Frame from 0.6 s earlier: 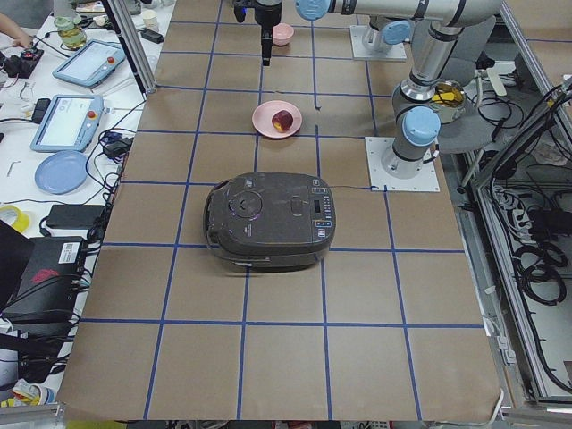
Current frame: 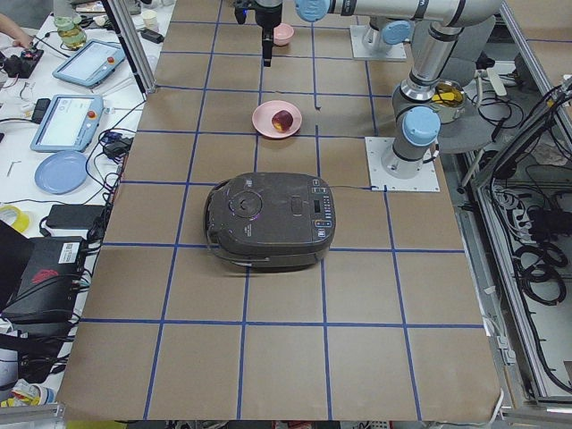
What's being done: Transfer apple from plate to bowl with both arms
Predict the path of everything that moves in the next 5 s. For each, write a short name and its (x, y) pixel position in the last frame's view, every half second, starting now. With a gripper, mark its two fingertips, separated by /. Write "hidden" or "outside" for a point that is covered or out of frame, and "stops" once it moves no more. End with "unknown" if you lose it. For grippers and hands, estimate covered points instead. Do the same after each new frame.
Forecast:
left gripper: (267, 67)/(267, 62) (267, 67)/(267, 62) (266, 68)/(266, 62) (266, 68)/(266, 63) (265, 68)/(265, 63) (265, 84)/(265, 77) (267, 99)/(266, 91) (271, 113)/(272, 104) (274, 122)/(276, 113) (273, 119)/(275, 110) (272, 117)/(273, 108)

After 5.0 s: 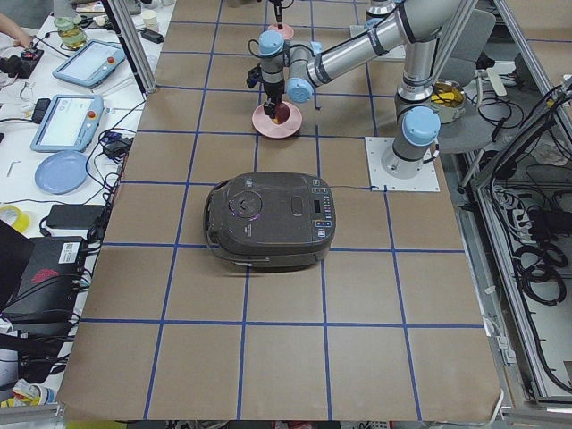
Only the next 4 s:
red apple: (280, 114) (275, 97) (273, 81) (276, 70) (278, 65) stops
small pink bowl: (281, 34) (282, 52) (282, 65) stops
left gripper: (272, 117)/(273, 108) (268, 101)/(270, 92) (267, 86)/(269, 77) (273, 74)/(273, 65) (277, 69)/(277, 60) (280, 64)/(280, 55) (274, 63)/(274, 55) (267, 63)/(267, 56) (259, 63)/(259, 56)
right gripper: (280, 29)/(280, 25) (281, 46)/(281, 43) (283, 58)/(283, 54) (285, 55)/(285, 50) outside outside outside outside outside

